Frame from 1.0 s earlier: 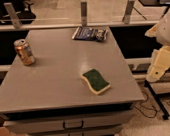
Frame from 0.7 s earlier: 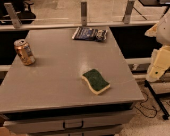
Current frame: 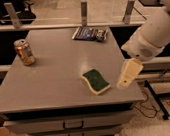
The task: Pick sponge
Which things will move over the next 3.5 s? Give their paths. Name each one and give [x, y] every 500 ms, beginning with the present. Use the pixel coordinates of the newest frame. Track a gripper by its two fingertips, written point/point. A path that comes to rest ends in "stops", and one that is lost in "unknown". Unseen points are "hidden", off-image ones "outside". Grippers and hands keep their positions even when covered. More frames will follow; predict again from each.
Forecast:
green and yellow sponge: [96, 82] [96, 82] [96, 82] [96, 80] [96, 78] [95, 71] [92, 54] [90, 42]
robot gripper: [120, 88]/[122, 48] [103, 94]/[109, 59] [93, 97]/[100, 70] [93, 93]/[100, 70] [93, 89]/[100, 71] [92, 80]/[99, 65] [91, 64]/[97, 47] [90, 53]/[95, 35]

